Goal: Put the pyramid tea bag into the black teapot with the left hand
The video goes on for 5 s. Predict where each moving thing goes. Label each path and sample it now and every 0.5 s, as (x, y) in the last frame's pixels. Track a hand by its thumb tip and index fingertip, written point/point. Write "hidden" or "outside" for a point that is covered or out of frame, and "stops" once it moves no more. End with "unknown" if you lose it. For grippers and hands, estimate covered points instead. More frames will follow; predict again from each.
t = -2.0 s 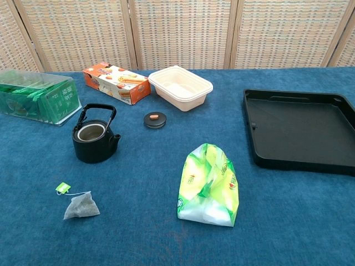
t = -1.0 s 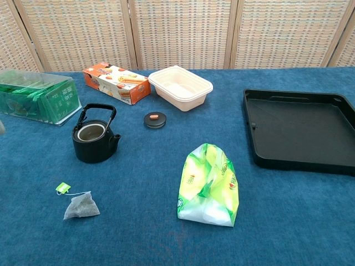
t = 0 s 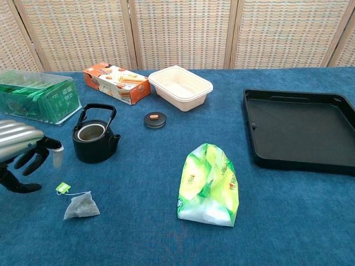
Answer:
pyramid tea bag: (82, 206) (82, 206) (82, 206) (82, 206) (82, 206) (82, 206) (82, 206) (82, 206) (82, 206) (82, 206) (109, 175)
left robot hand: (40, 187)/(58, 167) (52, 192)/(67, 173) (55, 195)/(69, 178) (60, 195)/(70, 180) (64, 194)/(72, 182) (66, 192)/(70, 185) (67, 191)/(68, 186) (67, 188)/(68, 185) (68, 180)/(69, 177) (69, 148)/(71, 145) (74, 128)/(76, 125)

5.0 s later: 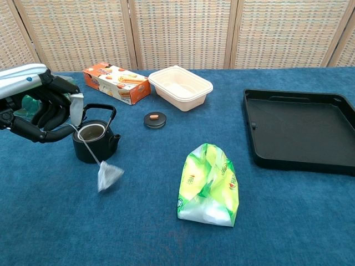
pyramid tea bag: (109, 175) (101, 152) (91, 125) (82, 134) (90, 131) (90, 133) stops
left robot hand: (74, 128)/(76, 125) (68, 90)/(68, 87) (65, 62)/(64, 59) (71, 65)/(70, 62) (71, 76)/(70, 73) (63, 96)/(63, 93) (53, 119)/(59, 110) (44, 147)/(64, 121) (37, 149)/(70, 126) (37, 138)/(79, 126) (48, 141)/(88, 127)

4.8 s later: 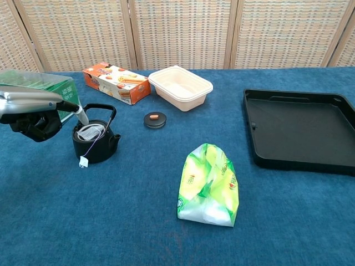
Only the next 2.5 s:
left robot hand: (44, 137)/(86, 124) (54, 147)/(91, 133) (58, 142)/(96, 129) (36, 124)/(82, 105) outside outside

